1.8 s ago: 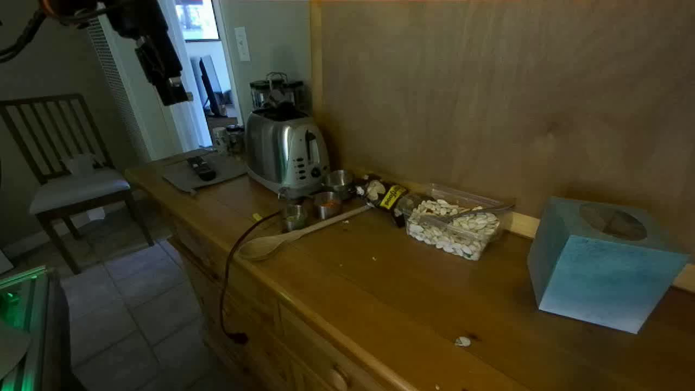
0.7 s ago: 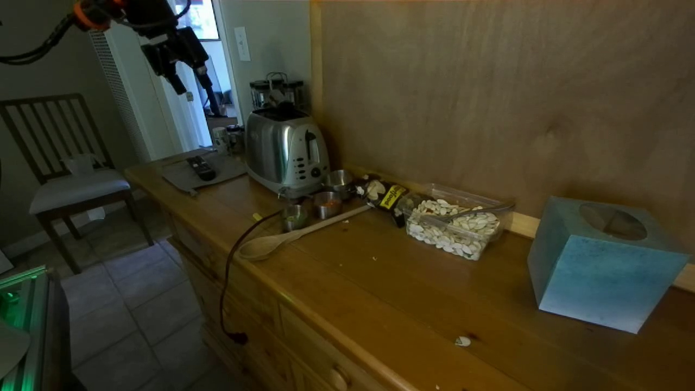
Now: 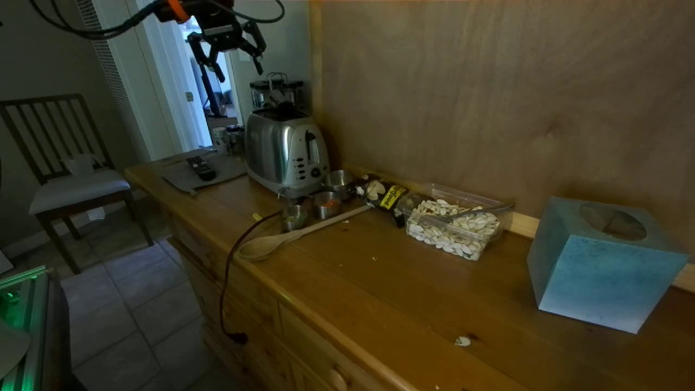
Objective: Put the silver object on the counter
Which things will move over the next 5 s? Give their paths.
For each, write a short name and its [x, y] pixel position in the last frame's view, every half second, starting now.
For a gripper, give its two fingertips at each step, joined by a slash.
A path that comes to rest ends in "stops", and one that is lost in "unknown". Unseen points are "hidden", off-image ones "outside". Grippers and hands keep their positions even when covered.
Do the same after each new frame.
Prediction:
spice jar with dark lid: [279, 104] [279, 104] [279, 104] [279, 104] [279, 104] [279, 104] [279, 104] [279, 104] [280, 102] [280, 87] [278, 63]
gripper: [260, 73]/[226, 81] [266, 74]/[231, 82] [266, 75]/[231, 82] [257, 79]/[223, 88] [267, 74]/[235, 87] [276, 83]/[245, 94] [288, 89]/[259, 101] [293, 93]/[264, 105] [291, 99]/[276, 106] [291, 98]/[277, 104] [293, 74]/[278, 81]

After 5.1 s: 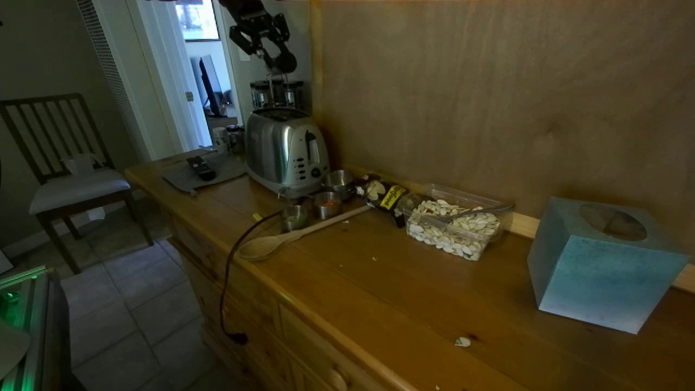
spice jar with dark lid: [277, 56] [262, 63] [238, 106] [239, 118] [241, 129] [264, 148] [291, 168] [306, 194] [316, 219] [324, 226] [333, 228]
gripper: [290, 59]/[274, 65] [275, 56]/[254, 59] [251, 105]/[227, 105] [255, 126]/[229, 127] [255, 126]/[229, 128] [274, 154]/[251, 155] [310, 170]/[288, 171] [325, 193]/[302, 192] [331, 221]/[308, 219] [338, 228]/[316, 226] [346, 227]/[324, 226]

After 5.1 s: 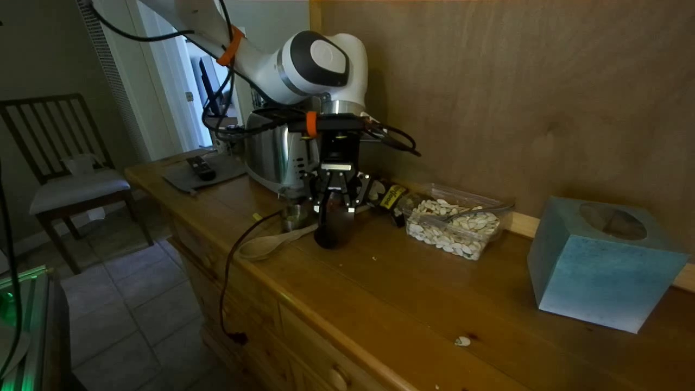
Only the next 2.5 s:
gripper: [346, 228]/[325, 226] [353, 229]/[324, 227] [367, 210]/[324, 209] [377, 183]/[330, 181] [352, 178]/[303, 171] unknown

